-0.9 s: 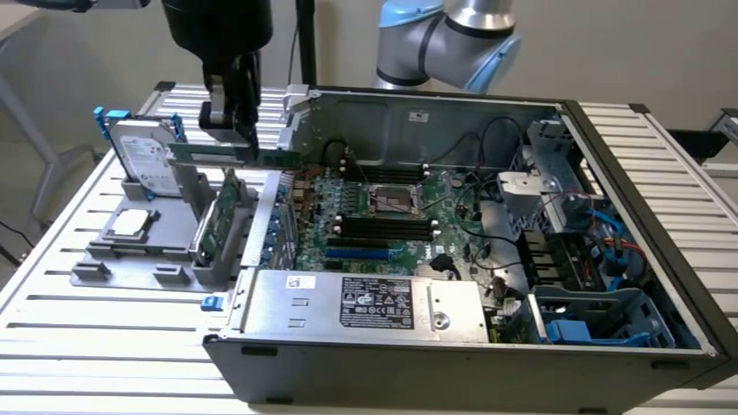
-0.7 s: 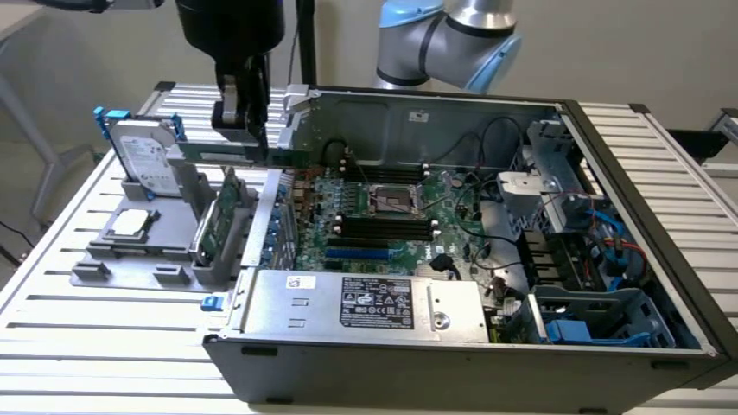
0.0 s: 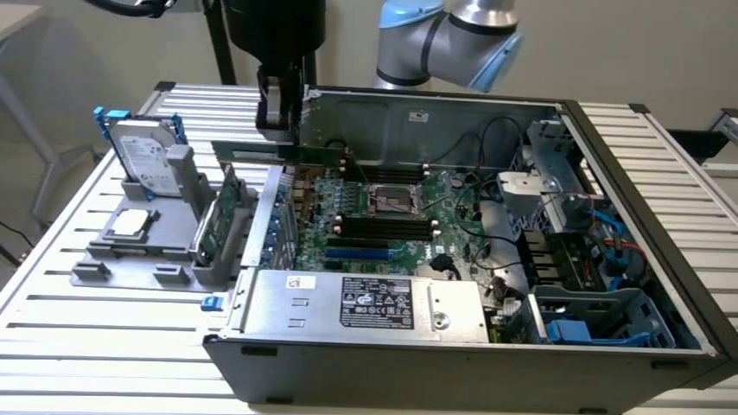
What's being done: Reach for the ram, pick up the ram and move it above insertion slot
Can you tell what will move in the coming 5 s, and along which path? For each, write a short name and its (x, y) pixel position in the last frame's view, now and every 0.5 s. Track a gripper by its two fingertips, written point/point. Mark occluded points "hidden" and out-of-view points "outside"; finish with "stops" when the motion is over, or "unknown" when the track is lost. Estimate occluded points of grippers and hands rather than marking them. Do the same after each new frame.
green RAM stick: (279, 154) (299, 153) (316, 151) (329, 148) (343, 145) (357, 140) (366, 136) (374, 132) (383, 130) (392, 131) (396, 132)
gripper: (295, 154)/(294, 156) (316, 154)/(316, 156) (334, 152)/(334, 154) (346, 148)/(346, 150) (360, 145)/(360, 147) (373, 140)/(373, 142) (381, 136)/(381, 138) (388, 133)/(389, 135) (397, 131)/(397, 133) (406, 132)/(406, 134) (409, 132)/(409, 134)

